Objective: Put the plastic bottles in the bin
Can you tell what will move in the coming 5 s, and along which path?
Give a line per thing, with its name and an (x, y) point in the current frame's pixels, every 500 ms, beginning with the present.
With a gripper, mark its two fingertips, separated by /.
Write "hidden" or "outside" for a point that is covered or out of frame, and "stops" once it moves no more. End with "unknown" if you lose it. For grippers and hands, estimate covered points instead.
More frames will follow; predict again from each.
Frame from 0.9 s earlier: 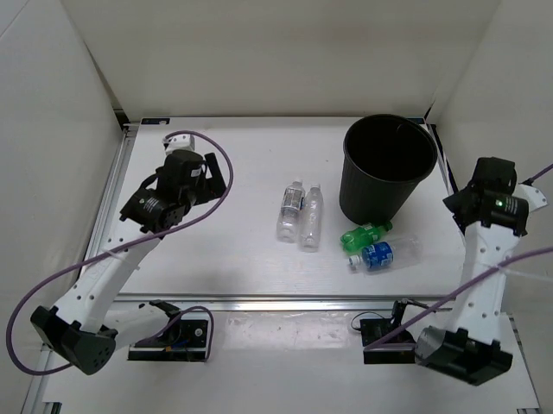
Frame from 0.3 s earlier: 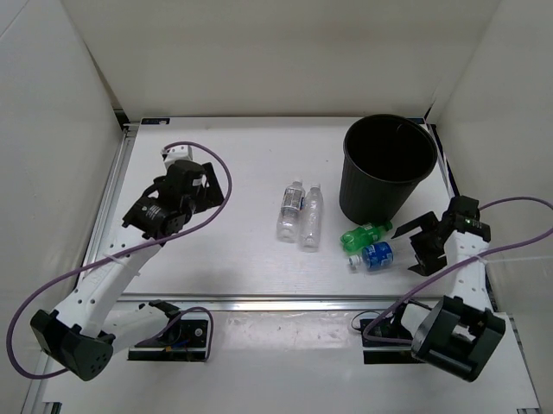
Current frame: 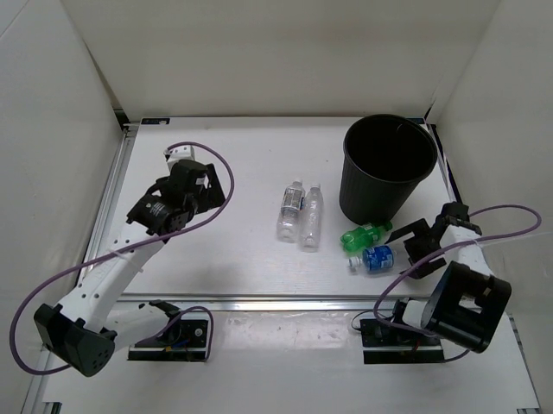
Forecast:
blue-label plastic bottle: (385, 258) (391, 250) (402, 162) (396, 137) (380, 153) hidden hidden (375, 173) (377, 177) hidden hidden
clear bottle with printed label: (290, 211) (290, 211) (290, 211) (290, 211) (290, 211) (290, 212) (295, 142) (357, 91) (390, 165) hidden (383, 191)
robot's left gripper: (187, 202)/(219, 193) (189, 201)/(221, 193) (200, 199)/(231, 190) (227, 177)/(257, 172) (267, 196)/(294, 196) (282, 203)/(305, 202) (286, 148)/(304, 146) (347, 59)/(363, 59) (352, 88)/(378, 92) (222, 135)/(252, 130) (217, 181)/(246, 176)
robot's right gripper: (387, 244)/(401, 271) (393, 243)/(403, 261) (443, 105)/(461, 124) (408, 143)/(438, 164) (400, 172)/(426, 195) (403, 176)/(429, 199) (401, 177)/(427, 199) (407, 175)/(433, 199) (415, 176)/(439, 203) (393, 210)/(405, 240) (371, 220)/(380, 248)

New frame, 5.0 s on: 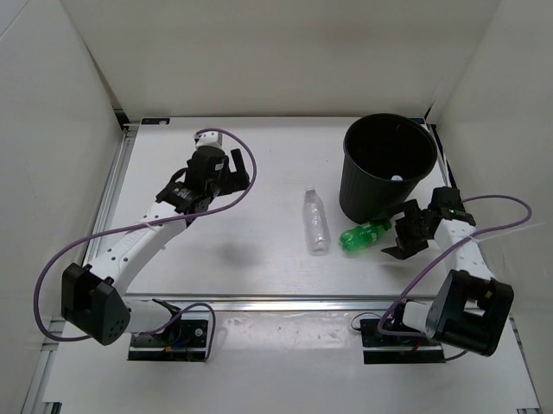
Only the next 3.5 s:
clear unlabelled bottle: (315, 221) (317, 221) (317, 221) (317, 221) (316, 222) (319, 223) (311, 170) (341, 99)
green plastic bottle: (364, 235) (371, 241) (394, 180) (412, 106) (368, 157) stops
robot's left gripper: (217, 181)/(246, 175) (224, 177)/(254, 172) (231, 178)/(259, 172) (263, 183)/(287, 176) (301, 195)/(324, 190) (304, 217)/(325, 212) (298, 198)/(312, 194) (316, 40)/(331, 43)
robot's right gripper: (373, 220)/(382, 248) (357, 230)/(366, 248) (399, 201)/(406, 222) (409, 84)/(425, 111) (429, 99)/(445, 129) (424, 111)/(440, 141) (419, 126)/(435, 155) (420, 129)/(435, 159)

